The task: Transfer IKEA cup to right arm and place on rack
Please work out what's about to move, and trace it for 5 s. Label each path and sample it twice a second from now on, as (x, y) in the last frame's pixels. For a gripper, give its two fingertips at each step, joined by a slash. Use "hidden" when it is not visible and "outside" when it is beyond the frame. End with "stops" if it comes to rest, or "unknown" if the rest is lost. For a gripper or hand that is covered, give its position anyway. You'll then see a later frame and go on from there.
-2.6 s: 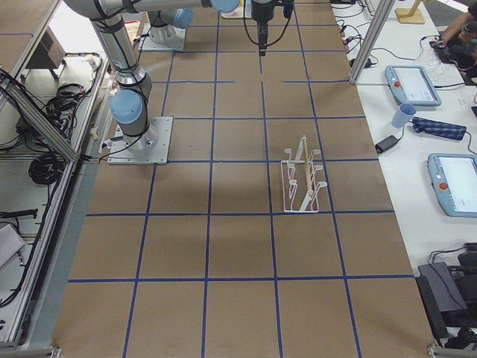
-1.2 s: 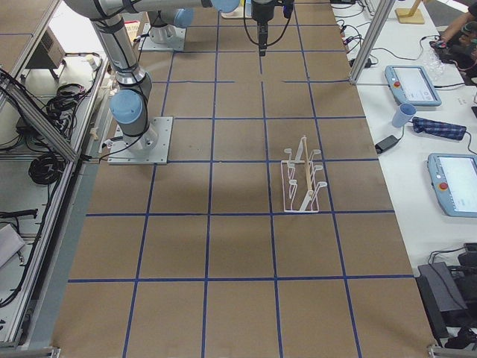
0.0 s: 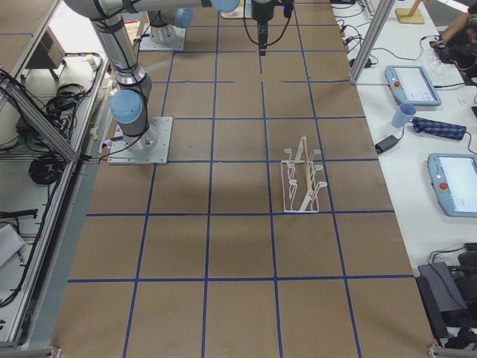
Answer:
robot's left gripper: outside outside outside outside (272, 4)/(272, 3) (268, 16)/(268, 16) (261, 25)/(261, 24) stops
robot's right gripper: (262, 40)/(263, 55) (261, 37)/(261, 54) (262, 36)/(259, 55) (264, 32)/(257, 54) (267, 24)/(255, 48) (270, 14)/(256, 38) (273, 8)/(257, 30) (268, 12)/(250, 31) (266, 12)/(247, 30) (265, 10)/(247, 29) (264, 8)/(247, 27)

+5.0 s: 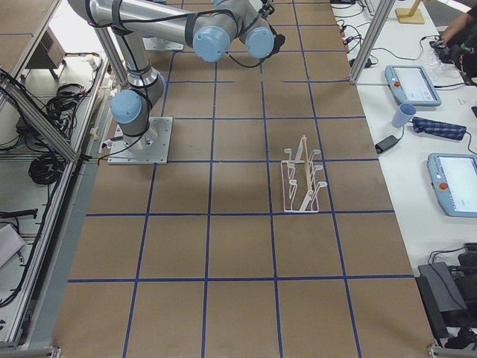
pale grey plastic cup: (254, 9) (254, 9) (254, 9) (255, 9) hidden hidden (262, 71) (271, 90) (280, 109) (284, 125) (288, 141)
robot's left gripper: (258, 25)/(258, 24) (258, 25)/(258, 24) (258, 27)/(258, 20) (259, 31)/(259, 9) (260, 28)/(260, 6) (257, 16)/outside (253, 7)/outside (251, 4)/(252, 2) outside outside outside
robot's right gripper: (264, 8)/(247, 27) (263, 9)/(249, 24) (262, 10)/(250, 23) (263, 9)/(251, 23) (268, 9)/(257, 24) (267, 34)/(258, 50) (267, 60)/(260, 75) (272, 78)/(269, 92) (285, 95)/(287, 108) (291, 118)/(295, 131) (290, 131)/(295, 144)

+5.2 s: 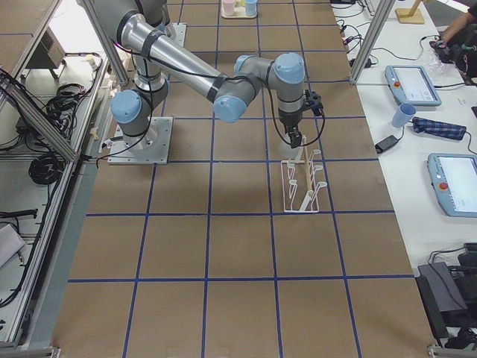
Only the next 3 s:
pale grey plastic cup: (290, 147) (288, 153) (287, 155) stops
robot's right gripper: (289, 134)/(294, 147) (290, 139)/(295, 152) (288, 134)/(296, 153) (276, 114)/(283, 134) (260, 87)/(264, 106) (258, 56)/(259, 73) (257, 35)/(259, 50)

